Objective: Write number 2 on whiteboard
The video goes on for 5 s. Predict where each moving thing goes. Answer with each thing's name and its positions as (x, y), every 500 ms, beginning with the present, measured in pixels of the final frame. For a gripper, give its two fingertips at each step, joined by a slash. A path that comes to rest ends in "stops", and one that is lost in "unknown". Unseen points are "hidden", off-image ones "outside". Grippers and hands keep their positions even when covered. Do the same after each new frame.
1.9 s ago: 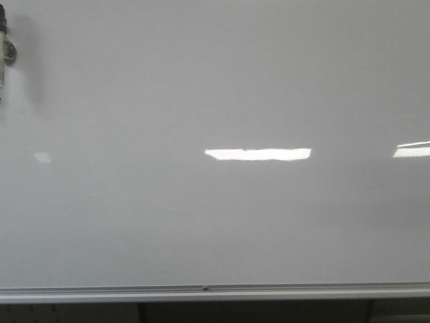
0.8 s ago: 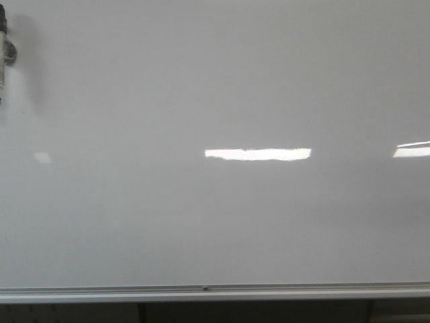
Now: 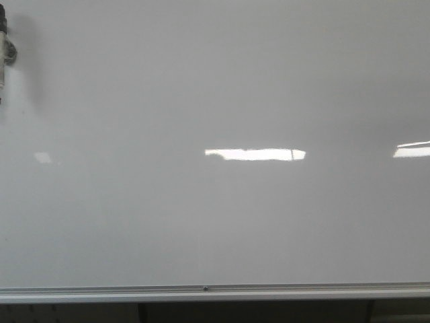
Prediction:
black and white marker with taped magnet: (3, 51) (3, 51) (3, 51) (3, 51) (3, 51) (3, 51) (3, 51) (3, 35) (48, 28) (122, 28) (173, 31)
left gripper: outside outside outside outside outside outside (32, 42)/(24, 79) (21, 23)/(9, 62) (52, 32)/(39, 51) (111, 60)/(97, 45) (152, 73)/(137, 52)
right gripper: outside outside outside outside outside outside outside outside outside (412, 22)/(423, 37) (369, 25)/(357, 21)

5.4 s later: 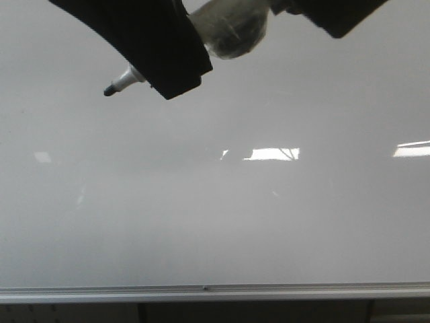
black and white marker with taped magnet: (216, 34) (231, 36) (236, 35) (297, 42) (347, 42) (366, 35) (386, 28) (372, 40) (367, 61) (368, 99) (393, 95)
left gripper: (187, 83)/(171, 59) (202, 89)/(186, 64) (209, 92)/(192, 66) (172, 43)/(153, 26) outside outside outside outside outside outside outside
right gripper: (329, 28)/(296, 7) (322, 21)/(300, 2) (320, 19)/(302, 1) (366, 25)/(345, 6) (396, 27)/(380, 16) (398, 25)/(394, 28) (400, 23)/(408, 39) (371, 33)/(386, 53) (359, 50)/(376, 76) (365, 85)/(378, 119) (391, 83)/(404, 119)

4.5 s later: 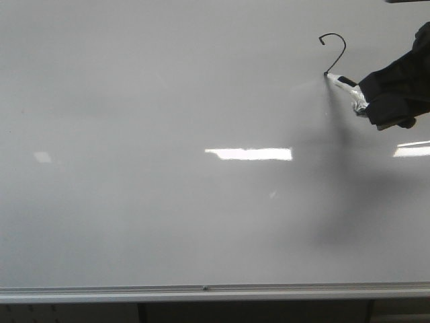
black and white marker with taped magnet: (368, 100) (392, 94) (358, 63) (339, 78) (320, 94) (308, 95) (297, 96) (240, 87) (59, 50) (33, 48) (13, 46)
left gripper: outside outside outside outside (290, 124)/(279, 89) (277, 121)/(266, 86) (264, 119)/(252, 84) (212, 105)/(198, 77) (52, 61)/(31, 60) (41, 54)/(26, 64) (33, 50)/(23, 68)
right gripper: (364, 86)/(378, 120) (391, 83)/(404, 118) (398, 86)/(396, 61) (390, 102)/(384, 69) (383, 118)/(371, 77) (392, 113)/(376, 78) (400, 108)/(381, 79) (409, 97)/(393, 79) (416, 68)/(426, 79) (412, 65)/(422, 75) (408, 62)/(419, 73)

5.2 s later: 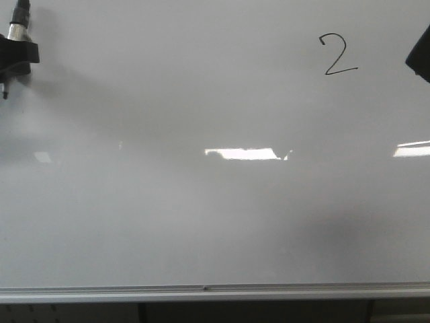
left gripper: (36, 52)/(26, 69) (26, 24)/(20, 17) outside outside outside outside outside outside outside outside outside
right gripper: (408, 62)/(419, 73) (414, 54)/(424, 65) outside outside outside outside outside outside outside outside outside

